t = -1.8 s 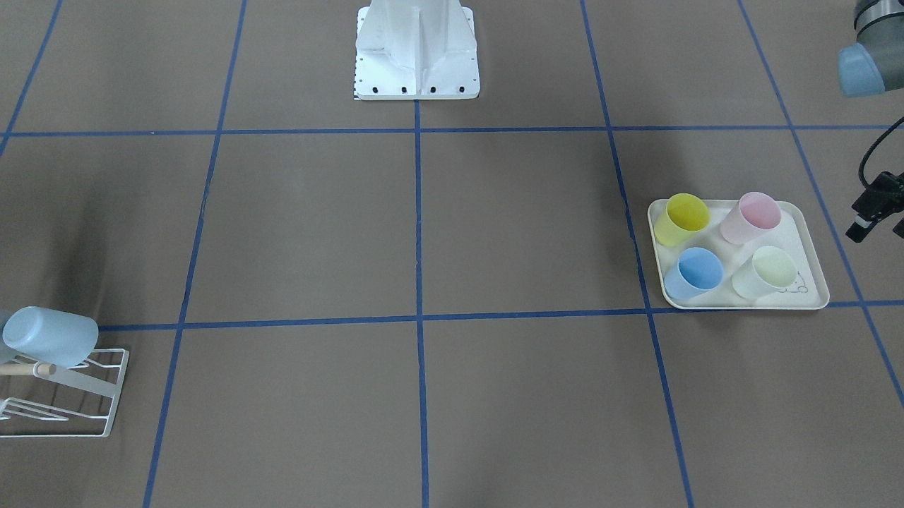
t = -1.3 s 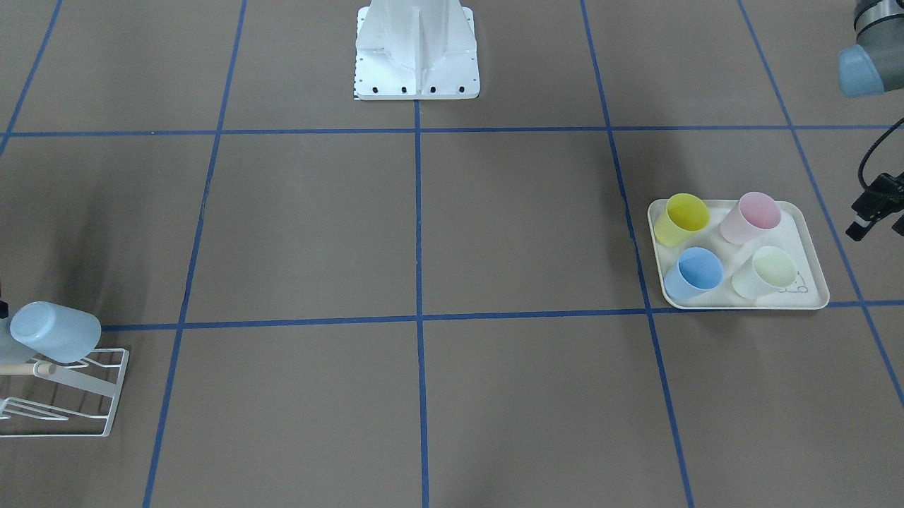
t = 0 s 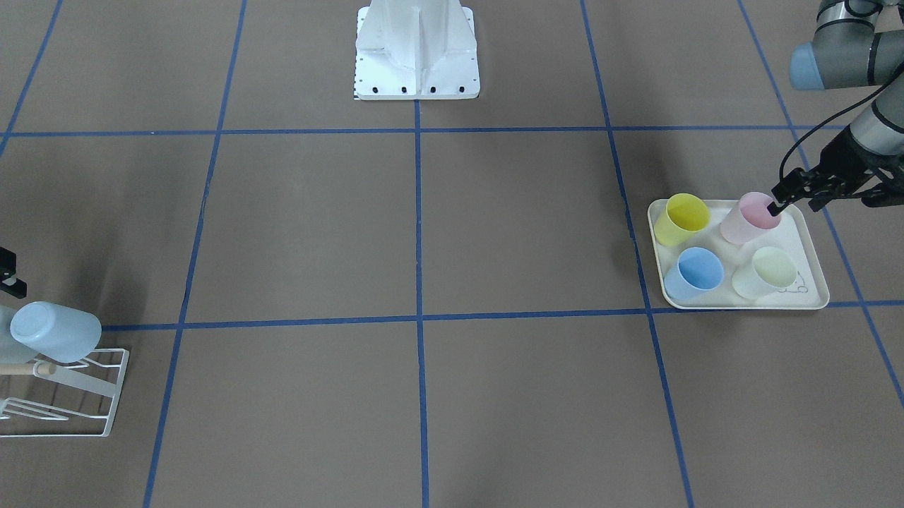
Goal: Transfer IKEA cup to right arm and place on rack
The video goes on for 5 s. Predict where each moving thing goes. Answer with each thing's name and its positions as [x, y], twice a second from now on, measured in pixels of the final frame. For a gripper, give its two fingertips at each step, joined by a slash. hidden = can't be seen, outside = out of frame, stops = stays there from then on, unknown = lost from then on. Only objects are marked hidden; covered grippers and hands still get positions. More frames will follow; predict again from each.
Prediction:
pink cup: [750, 219] [750, 219] [746, 208] [740, 191] [734, 174] [653, 140] [553, 103] [456, 66] [453, 46] [449, 28] [453, 24]
robot's left gripper: [810, 208]/[771, 211] [792, 210]/[763, 212] [765, 203]/[764, 203] [812, 179]/[811, 179] [781, 167]/[781, 167] [618, 141]/[617, 141] [521, 91]/[520, 91] [487, 61]/[486, 61] [474, 37]/[474, 37] [481, 16]/[481, 16] [483, 6]/[483, 7]
robot's right gripper: [24, 293]/outside [26, 294]/outside [34, 291]/outside [47, 289]/outside [112, 255]/[49, 277] [233, 172]/[182, 193] [297, 102]/[268, 140] [338, 37]/[324, 90] [358, 4]/[350, 64] outside/[375, 44] outside/[399, 24]

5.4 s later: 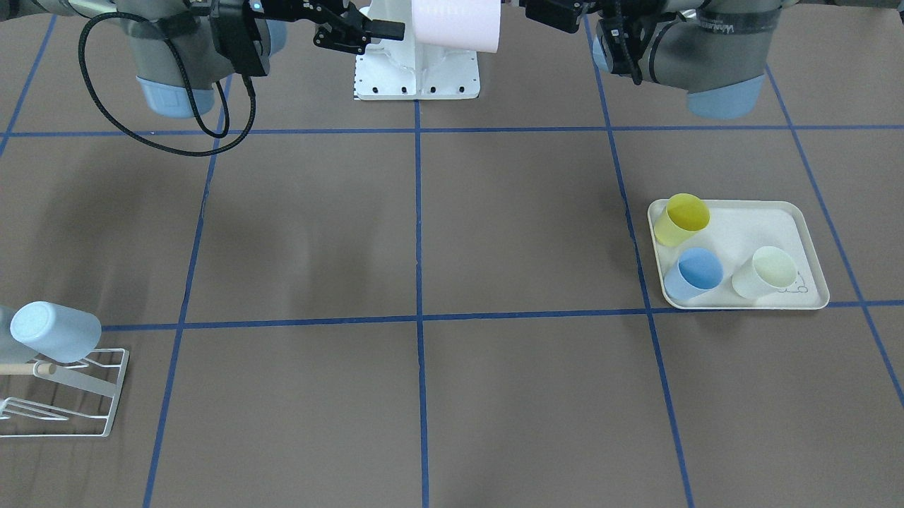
pink cup: [456, 20] [445, 17] [441, 14] [437, 11] [434, 8] [431, 5] [428, 3] [426, 1] [393, 33] [324, 103] hidden
robot's left gripper: outside outside outside outside outside outside outside outside outside/[485, 5] [515, 49]/[517, 59] [578, 139]/[580, 138]
robot's right gripper: outside/[406, 32] outside/[410, 34] outside/[411, 36] outside/[411, 34] outside/[412, 33] outside/[415, 31] outside/[420, 24] outside/[418, 19] outside/[404, 25] [329, 71]/[323, 115] [159, 158]/[137, 193]

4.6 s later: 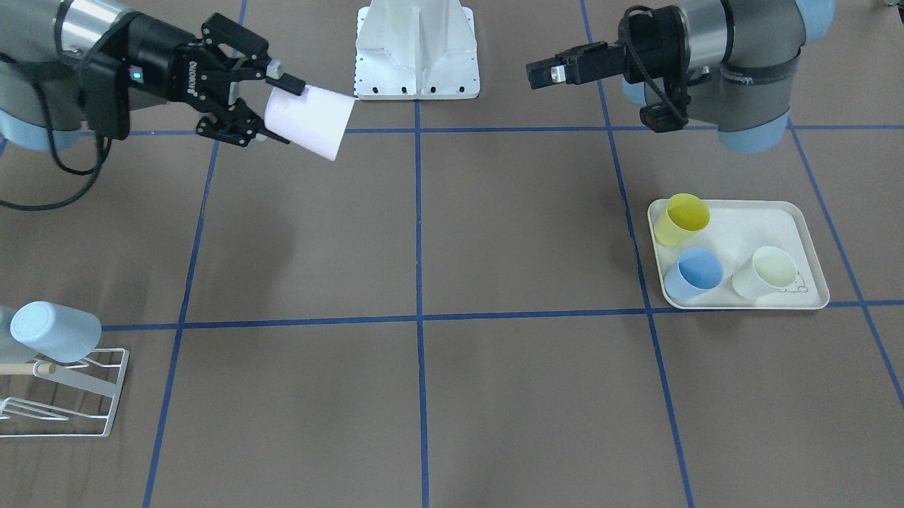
robot's left gripper: [526, 70]/[528, 76] [593, 151]/[594, 149] [658, 202]/[652, 198] [744, 240]/[728, 234] [829, 264]/[798, 261] [872, 263]/[830, 262] [875, 259]/[832, 259] [875, 258]/[833, 259] [874, 258]/[831, 259] [866, 251]/[824, 252] [870, 244]/[825, 246]
robot's right gripper: [305, 93]/[296, 136] [117, 168]/[93, 201] outside outside outside outside outside outside outside outside outside

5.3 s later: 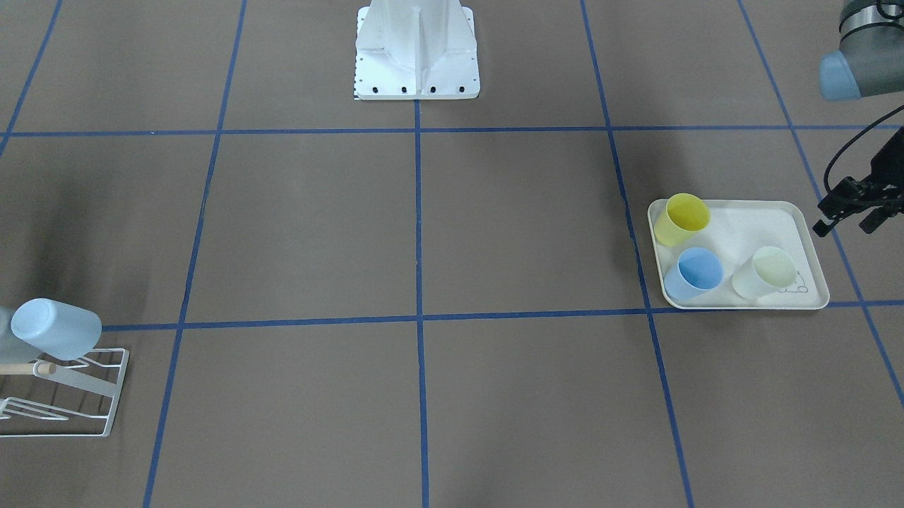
cream white cup: [764, 272] [764, 272] [764, 272] [762, 270] [760, 268] [742, 257] [679, 218] [615, 179] [535, 142] [478, 99] [420, 57]
robot's left gripper: [863, 231]/[819, 233] [835, 238]/[792, 242] [830, 255]/[787, 261] [809, 259]/[767, 264] [786, 264]/[770, 266] [806, 256]/[805, 256] [840, 210]/[839, 210] [710, 164]/[709, 164] [526, 128]/[525, 128] [440, 69]/[440, 69] [419, 40]/[419, 41]
robot's right gripper: outside outside outside outside outside outside outside [110, 233]/[55, 247] [205, 180]/[168, 201] [242, 108]/[222, 149] [294, 33]/[295, 94]

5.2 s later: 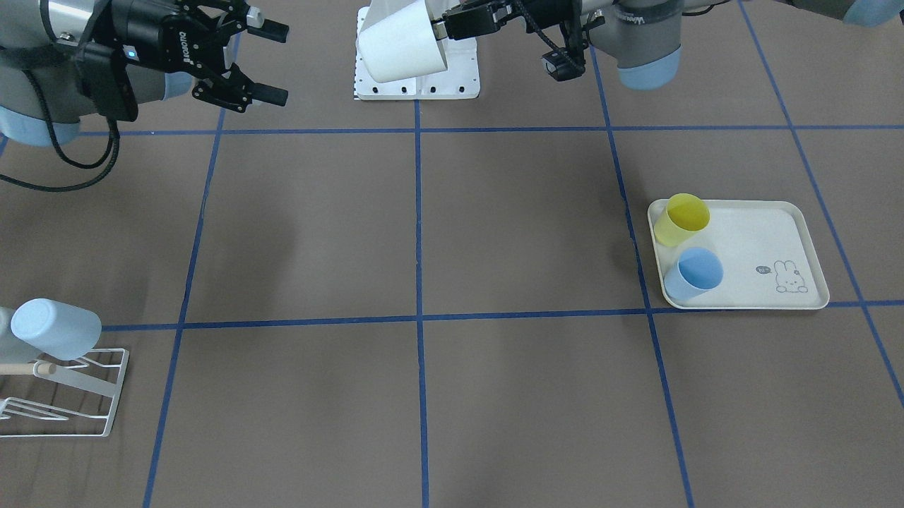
cream white cup: [401, 42] [393, 32] [384, 22] [379, 17] [377, 16] [375, 16] [345, 50] [302, 100] [260, 150] hidden hidden
robot's left gripper: [419, 42]/[420, 42] [412, 26]/[412, 27] [400, 8]/[400, 9] [392, 1]/[392, 2] [389, 2]/[390, 2] [389, 0]/[390, 1] outside/[392, 6] [436, 13]/[449, 24] [535, 128]/[528, 118] [635, 201]/[605, 202] [694, 217]/[648, 225]
robot's right gripper: [308, 15]/[314, 79] outside/[352, 56] outside/[364, 56] outside/[371, 56] outside/[377, 51] outside/[378, 49] outside/[379, 44] [334, 23]/[344, 72] [242, 155]/[230, 194] [104, 240]/[69, 270] outside

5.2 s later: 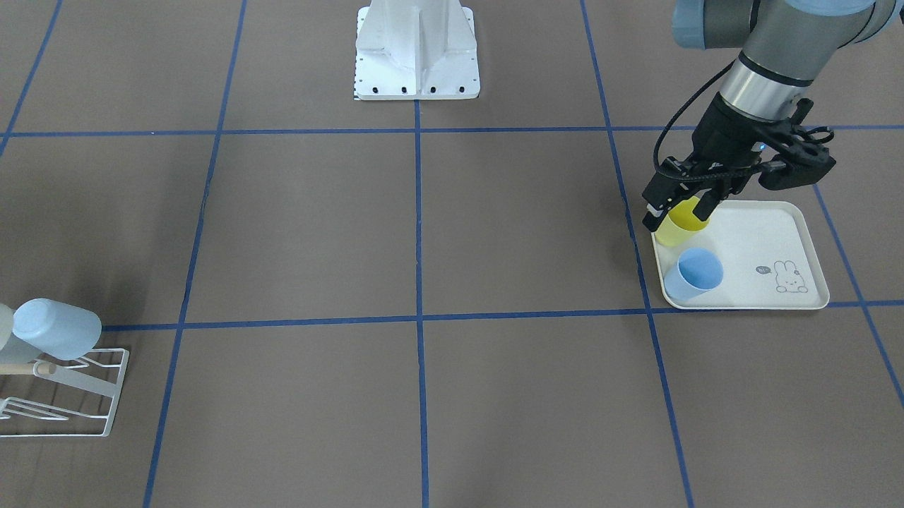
cream white cup: hidden hidden hidden [0, 414] [1, 416] [5, 408] [12, 408] [20, 414] [27, 418] stops
yellow cup: [682, 220] [682, 220] [682, 220] [682, 220] [682, 220] [682, 220] [682, 220] [682, 220] [681, 218] [677, 209] [673, 199]
robot's left gripper: [697, 217]/[651, 226] [699, 217]/[652, 226] [698, 217]/[652, 226] [698, 217]/[652, 226] [698, 217]/[652, 226] [711, 214]/[666, 224] [746, 198]/[699, 208] [737, 195]/[692, 206] [728, 200]/[690, 210] [702, 203]/[688, 207] [687, 192]/[685, 192]
robot's right gripper: outside outside outside outside [4, 416]/outside [10, 407]/outside [17, 400]/outside [16, 400]/outside outside outside outside

